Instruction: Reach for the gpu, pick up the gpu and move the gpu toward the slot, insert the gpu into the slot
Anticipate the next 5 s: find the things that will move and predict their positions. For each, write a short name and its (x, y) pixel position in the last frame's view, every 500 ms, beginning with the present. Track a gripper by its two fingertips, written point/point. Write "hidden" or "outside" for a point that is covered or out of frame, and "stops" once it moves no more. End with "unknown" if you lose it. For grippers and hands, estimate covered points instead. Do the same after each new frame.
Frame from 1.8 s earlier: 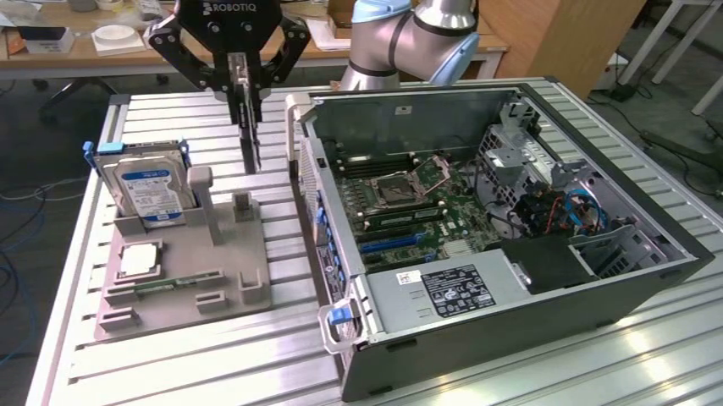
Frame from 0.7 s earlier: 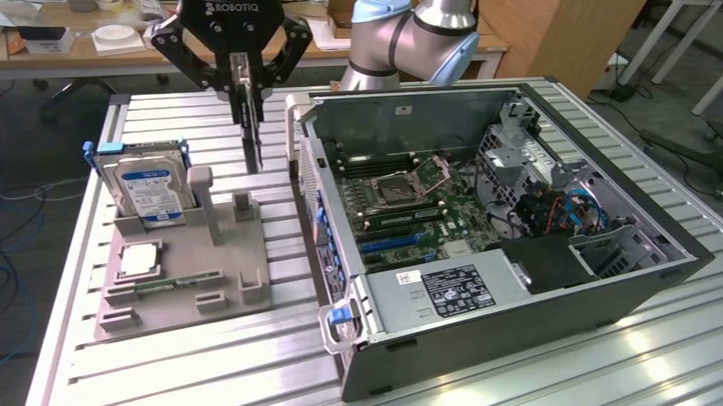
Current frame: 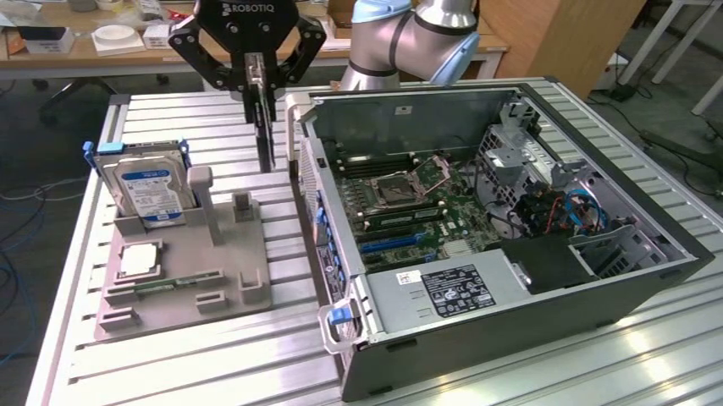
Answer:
graphics card: (262, 117) (262, 117) (264, 117) (270, 117) (277, 116) (279, 116) (282, 116) (291, 115) (299, 115) (308, 114) (315, 113)
gripper: (269, 119)/(252, 121) (269, 119)/(252, 121) (269, 119)/(253, 121) (278, 119)/(262, 120) (283, 118)/(267, 120) (283, 118)/(267, 120) (288, 118)/(272, 119) (296, 117)/(280, 119) (305, 117)/(289, 118) (312, 116)/(296, 117) (319, 115)/(304, 117)

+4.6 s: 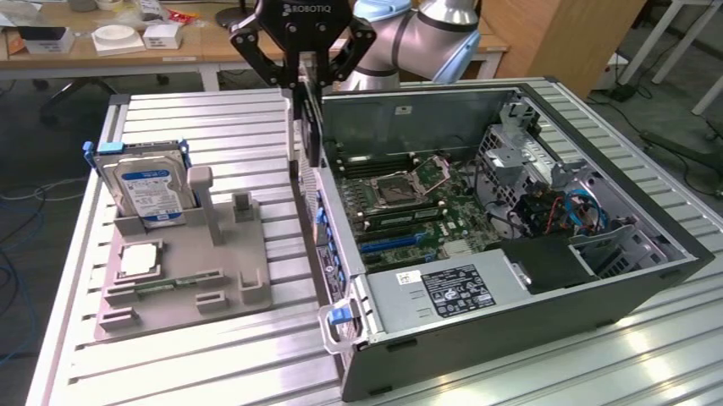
graphics card: (310, 114) (317, 113) (324, 113) (331, 112) (338, 111) (343, 111) (349, 111) (351, 111) (354, 110) (358, 110) (363, 110)
gripper: (313, 116)/(298, 117) (320, 115)/(305, 117) (327, 115)/(312, 116) (333, 114)/(318, 116) (339, 114)/(324, 115) (344, 113)/(330, 115) (349, 113)/(335, 114) (352, 113)/(337, 114) (352, 113)/(337, 114) (354, 113)/(339, 114) (359, 112)/(344, 114)

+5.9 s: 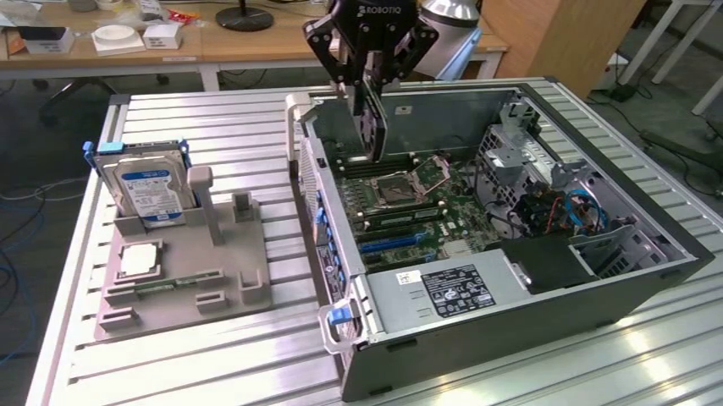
graphics card: (371, 109) (378, 109) (387, 109) (391, 108) (393, 108) (400, 107) (410, 106) (417, 105) (425, 105) (434, 104) (442, 103)
gripper: (370, 112)/(355, 113) (378, 111)/(364, 112) (388, 111)/(375, 112) (390, 110)/(376, 112) (392, 110)/(378, 111) (399, 110)/(385, 111) (409, 109)/(395, 110) (416, 109)/(402, 110) (424, 108)/(411, 109) (433, 108)/(420, 109) (442, 107)/(430, 108)

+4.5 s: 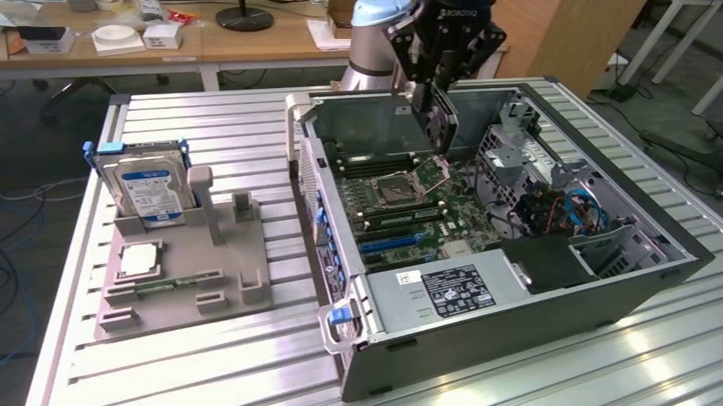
graphics card: (434, 104) (442, 103) (450, 102) (457, 102) (463, 102) (465, 101) stops
gripper: (433, 108)/(420, 109) (442, 107)/(430, 108) (449, 106)/(437, 107) (456, 106)/(443, 107) (463, 105)/(451, 106) (467, 105)/(455, 106) stops

